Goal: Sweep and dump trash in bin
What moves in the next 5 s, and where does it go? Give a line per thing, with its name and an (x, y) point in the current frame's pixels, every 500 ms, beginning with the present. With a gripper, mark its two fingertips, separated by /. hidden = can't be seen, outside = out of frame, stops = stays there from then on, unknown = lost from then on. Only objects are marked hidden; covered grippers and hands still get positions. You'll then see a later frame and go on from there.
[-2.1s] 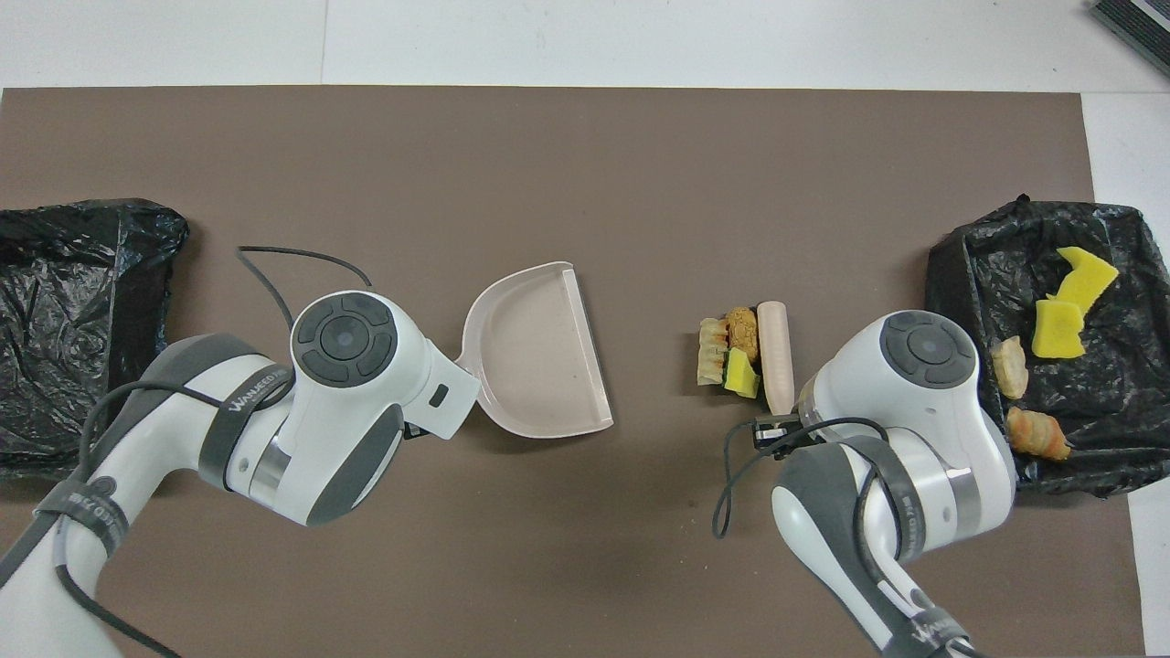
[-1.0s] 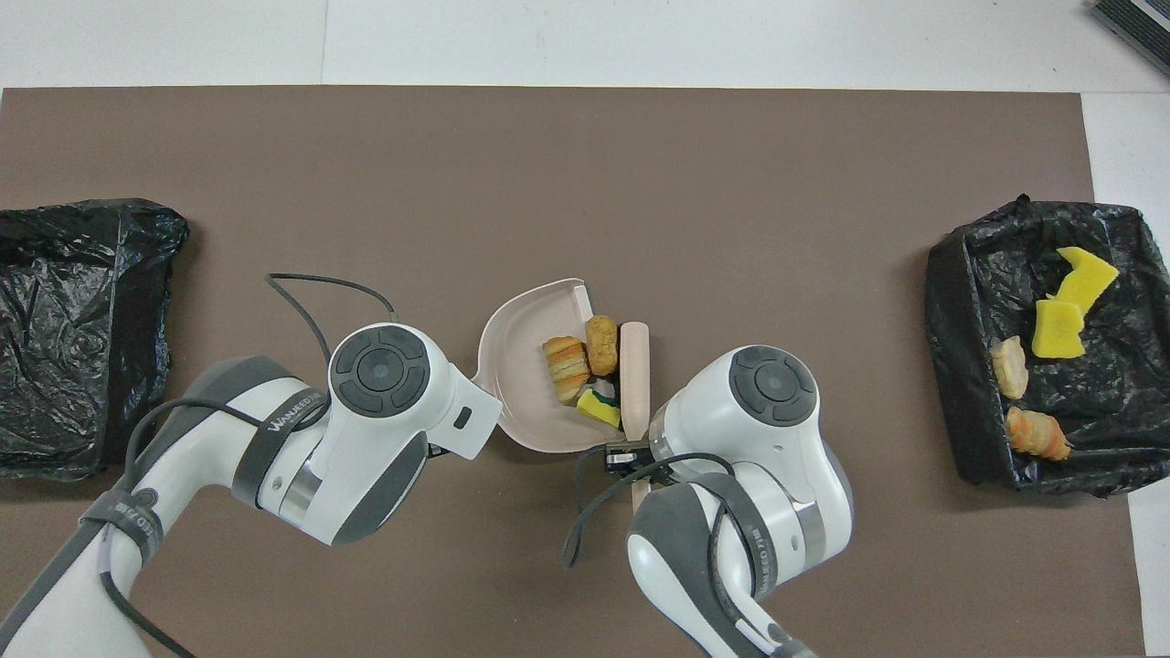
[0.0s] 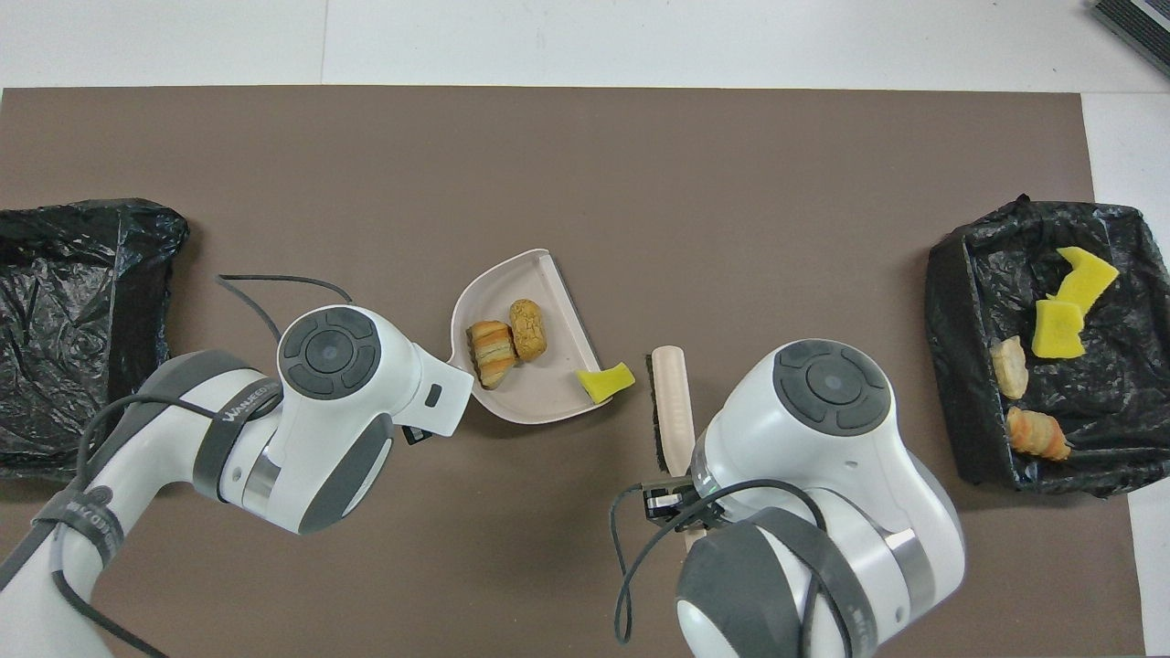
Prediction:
beige dustpan: (510, 345) (508, 350) (506, 364) (506, 364) (506, 364) (504, 362) (492, 351) (502, 373) (493, 366) (435, 327) (272, 265)
beige hand brush: (680, 451) (665, 467) (640, 492) (658, 464) (665, 444) (634, 455) (655, 442) (600, 437) (610, 469) (612, 525) (584, 550)
striped croissant piece: (490, 353) (488, 356) (486, 371) (486, 371) (486, 371) (485, 369) (477, 360) (486, 382) (477, 374) (416, 341) (257, 286)
golden brown nugget: (526, 329) (524, 333) (523, 347) (523, 347) (523, 347) (521, 345) (512, 335) (520, 358) (511, 349) (447, 310) (282, 244)
yellow sponge piece: (605, 382) (601, 385) (594, 402) (600, 400) (594, 402) (567, 410) (595, 386) (562, 418) (558, 404) (504, 350) (347, 274)
robot's left gripper: (413, 398)/(404, 377) (414, 408)/(405, 387) (410, 418)/(402, 397) (410, 418)/(402, 397) (411, 418)/(402, 397) (404, 412)/(395, 391) (400, 412)/(390, 392) (411, 431)/(402, 410) (410, 429)/(400, 409) (355, 402)/(340, 385) (201, 367)/(180, 353)
robot's right gripper: (700, 521)/(679, 523) (668, 544)/(647, 545) (652, 551)/(632, 552) (673, 500)/(654, 502) (644, 513)/(626, 519) (692, 498)/(675, 504) (673, 483)/(655, 489) (608, 505)/(588, 509) (629, 530)/(608, 532) (628, 585)/(607, 584) (590, 606)/(570, 608)

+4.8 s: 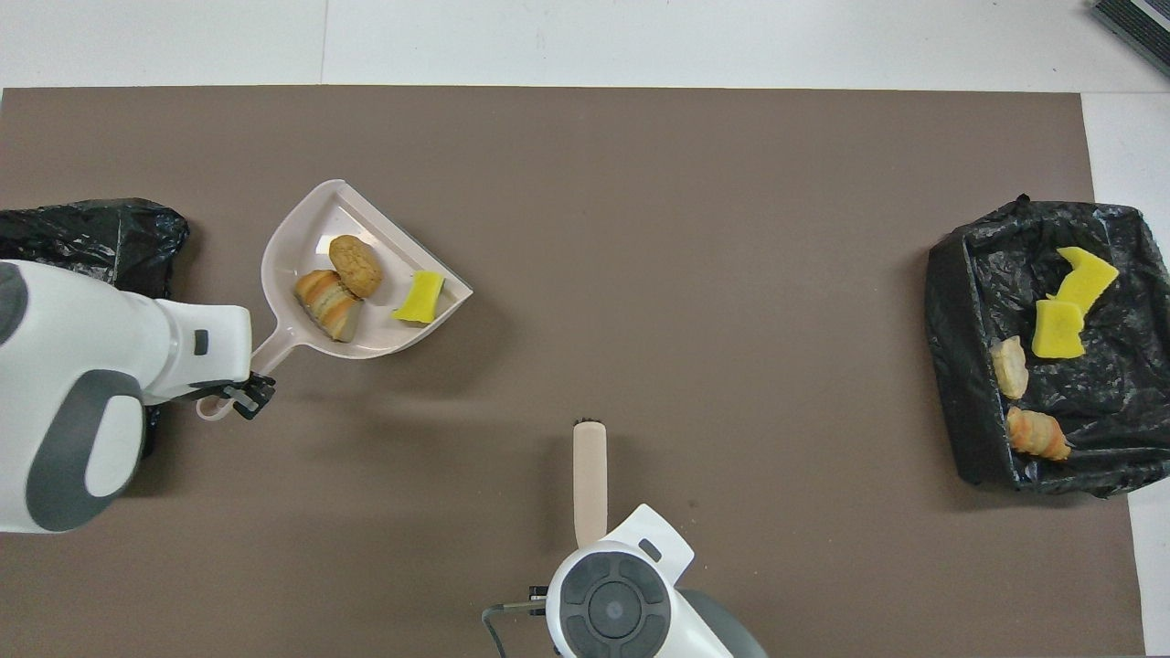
beige dustpan: (344, 283) (170, 240) (109, 238) (1, 310) (5, 363) hidden hidden hidden hidden hidden hidden
striped croissant piece: (327, 303) (159, 261) (89, 261) hidden hidden hidden hidden (42, 351) (54, 351) (64, 356) (64, 356)
golden brown nugget: (355, 265) (179, 214) (113, 214) hidden hidden hidden (0, 325) (50, 283) (76, 270) stops
yellow sponge piece: (420, 298) (243, 241) (172, 248) (19, 330) hidden hidden hidden (15, 408) (36, 417) stops
robot's left gripper: (260, 382)/(242, 366) (97, 358)/(76, 345) outside outside outside outside outside outside outside outside outside
robot's right gripper: (602, 597)/(581, 597) (590, 609)/(569, 610) (622, 590)/(547, 593) (720, 503)/(634, 517) (899, 405)/(808, 435) (1042, 357)/(951, 394) (1155, 311)/(1057, 341) (1129, 311)/(1024, 325) (1130, 324)/(1025, 330) (1115, 336)/(1014, 340) (1116, 342)/(1015, 345)

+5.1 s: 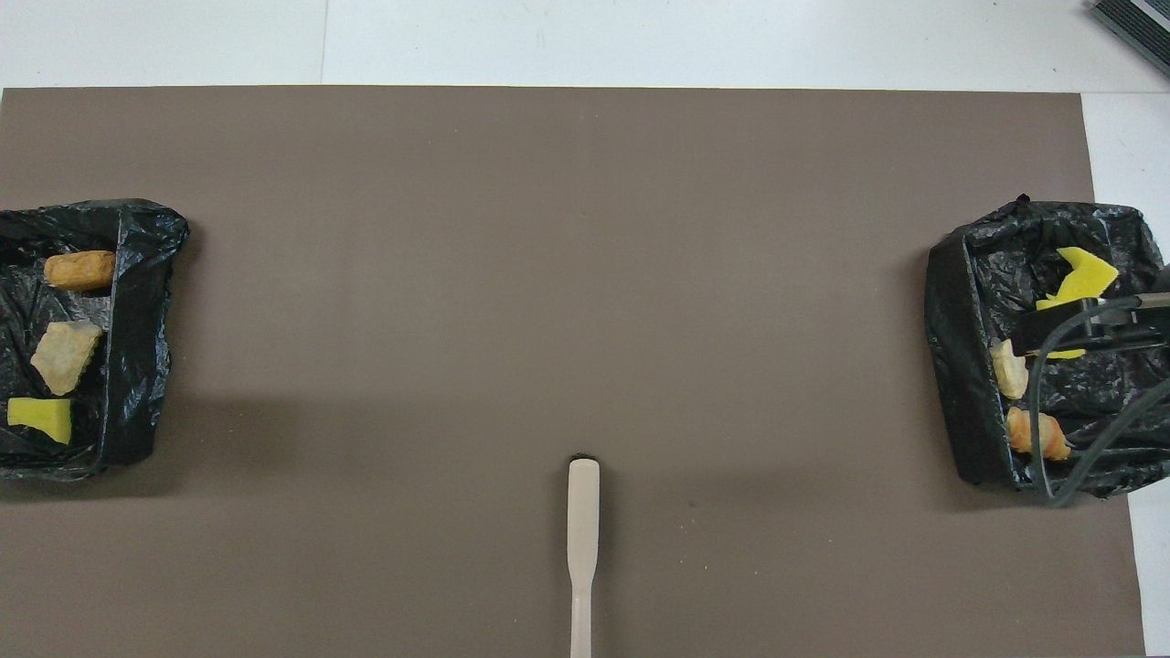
beige dustpan: hidden (2, 369) (1, 320) (131, 261) (276, 236) (424, 222) (557, 232) (590, 271) stops
robot's left gripper: outside outside outside outside (286, 333)/(260, 319) (464, 312)/(438, 305) (554, 323)/(531, 321) (588, 364)/(566, 362) (588, 363)/(561, 361) (540, 321)/(469, 325) (409, 303)/(329, 309)

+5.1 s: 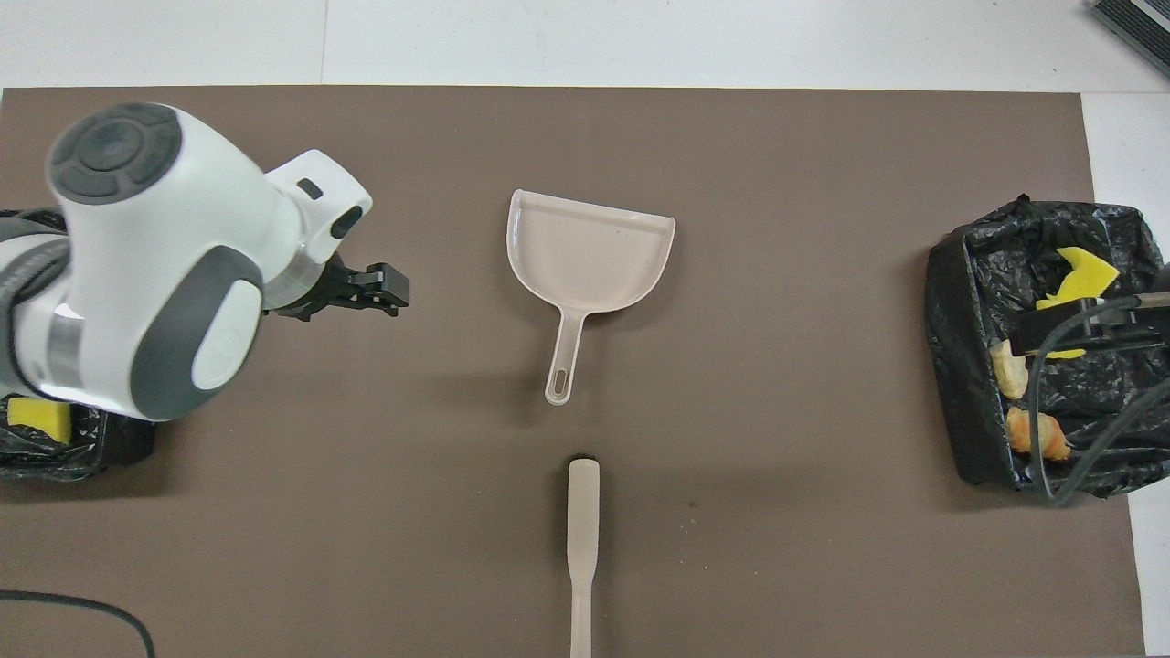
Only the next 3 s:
robot's left gripper: (381, 306)/(299, 311) (277, 323)/(189, 323) (202, 346)/(105, 345) (127, 390)/(19, 388) (91, 372)/outside (92, 349)/outside (91, 348)/outside

